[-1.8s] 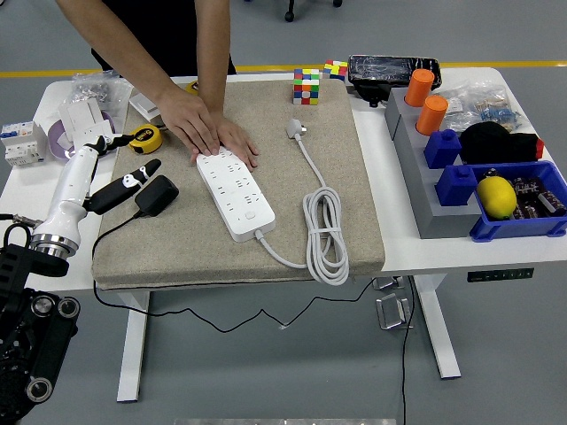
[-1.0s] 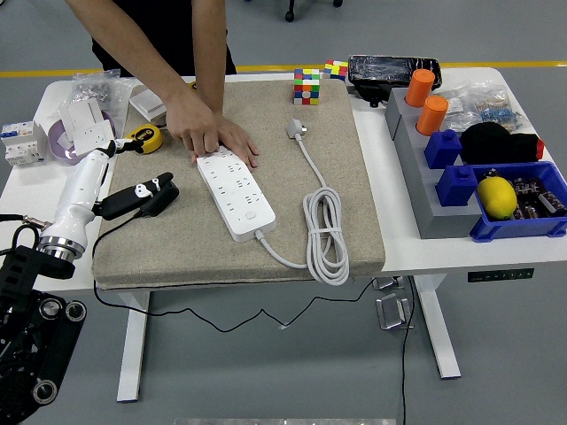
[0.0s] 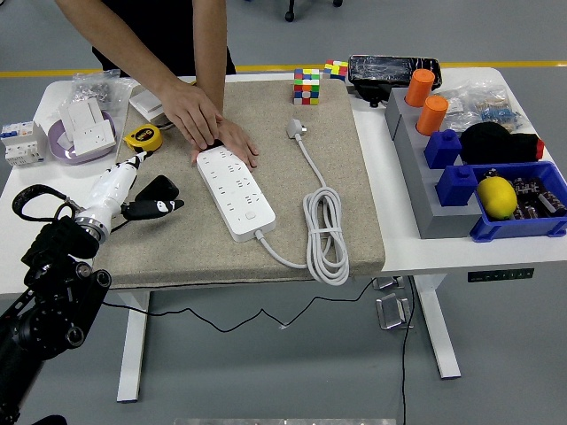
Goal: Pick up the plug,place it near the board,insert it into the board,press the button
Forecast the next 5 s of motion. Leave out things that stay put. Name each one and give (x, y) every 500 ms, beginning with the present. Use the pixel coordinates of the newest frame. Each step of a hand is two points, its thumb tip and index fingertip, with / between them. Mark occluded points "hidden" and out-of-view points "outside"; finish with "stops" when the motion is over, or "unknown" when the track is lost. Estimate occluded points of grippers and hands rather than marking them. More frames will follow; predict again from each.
black power adapter plug: (157, 196) (159, 197) (159, 198) (155, 198) (161, 198) (195, 183) (215, 176) (213, 183) (208, 188) stops
white and black robot hand: (183, 203)/(152, 153) (175, 203)/(152, 180) (174, 206)/(152, 189) (170, 203)/(147, 190) (175, 205)/(152, 189) (207, 195)/(191, 171) (226, 192)/(214, 163) (223, 197)/(212, 170) (218, 201)/(206, 175) (216, 201)/(204, 175) (214, 202)/(202, 175)
human hand on the left: (221, 119)/(216, 139) (223, 121)/(217, 148) (244, 130)/(225, 147) (242, 129)/(224, 146) (243, 127)/(224, 145) (229, 123)/(218, 141) (223, 120)/(215, 141) (225, 120)/(217, 147) stops

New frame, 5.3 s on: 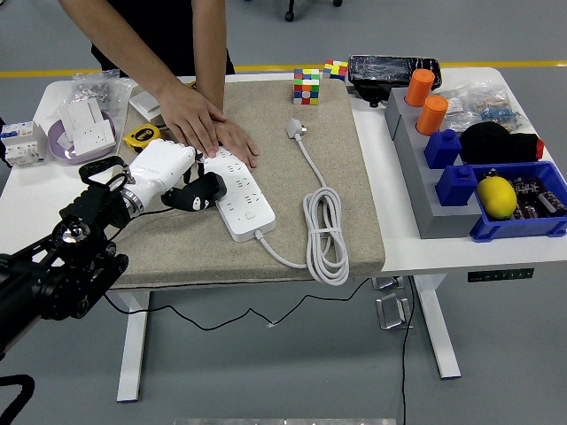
white and black robot hand: (213, 204)/(201, 176) (212, 204)/(200, 177) (212, 205)/(199, 178) (212, 205)/(201, 178) (210, 206)/(205, 176) (220, 206)/(215, 152) (214, 182)/(204, 137) (200, 149)/(181, 126) (204, 195)/(192, 180) (215, 197)/(199, 186) (209, 201)/(197, 186)

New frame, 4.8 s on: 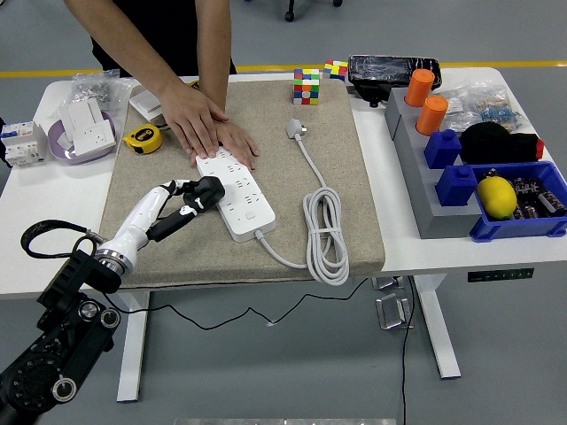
white and black robot hand: (208, 200)/(197, 185) (210, 202)/(198, 188) (216, 197)/(203, 185) (225, 197)/(208, 182) (236, 198)/(213, 181) (245, 199)/(221, 179) (253, 198)/(235, 178) (251, 193)/(234, 173) (247, 188)/(228, 163) (236, 197)/(209, 168) (234, 206)/(207, 175)

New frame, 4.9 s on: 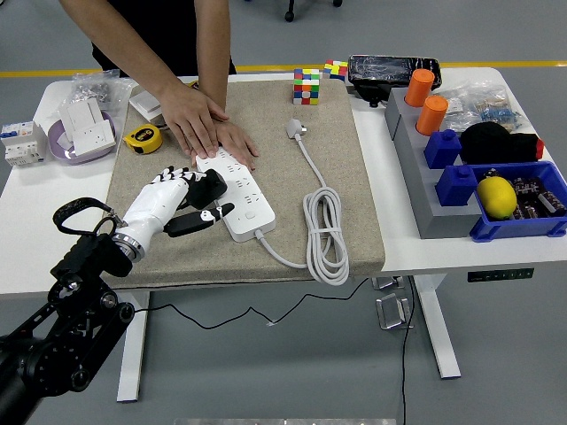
white and black robot hand: (233, 206)/(206, 175) (240, 206)/(214, 175) (245, 208)/(221, 176) (250, 210)/(228, 178) (262, 201)/(243, 163) (280, 196)/(270, 146) (282, 219)/(293, 169) (265, 224)/(284, 190) (252, 234)/(268, 205) (243, 240)/(258, 211) (239, 241)/(253, 212)

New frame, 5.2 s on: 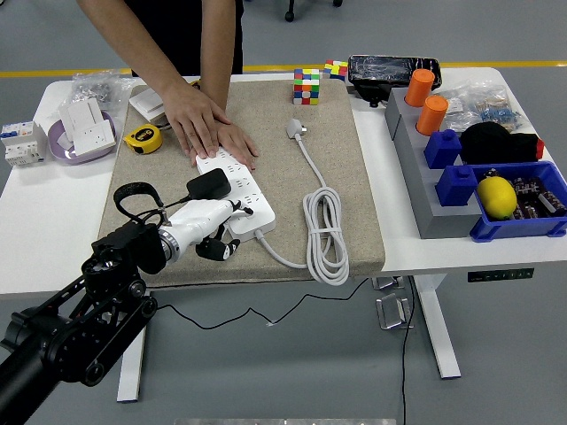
white and black robot hand: (238, 241)/(252, 212) (239, 243)/(253, 214) (238, 247)/(254, 215) (239, 230)/(254, 198) (232, 149)/(237, 115) (209, 109)/(196, 70) (194, 107)/(192, 72) (240, 184)/(236, 123) (245, 216)/(257, 164) (242, 235)/(258, 200) (237, 242)/(253, 209)

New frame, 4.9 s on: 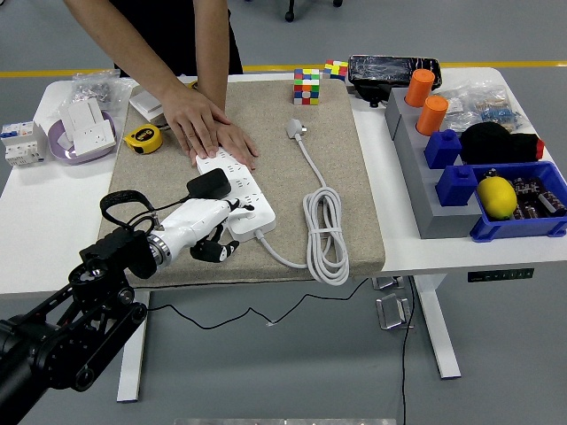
white and black robot hand: (237, 242)/(253, 209) (236, 243)/(251, 211) (238, 246)/(253, 213) (237, 247)/(252, 214) (236, 248)/(252, 214) (236, 250)/(252, 215) (237, 242)/(254, 208) (240, 191)/(249, 153) (227, 156)/(218, 116) (231, 161)/(210, 109) (247, 219)/(239, 148)

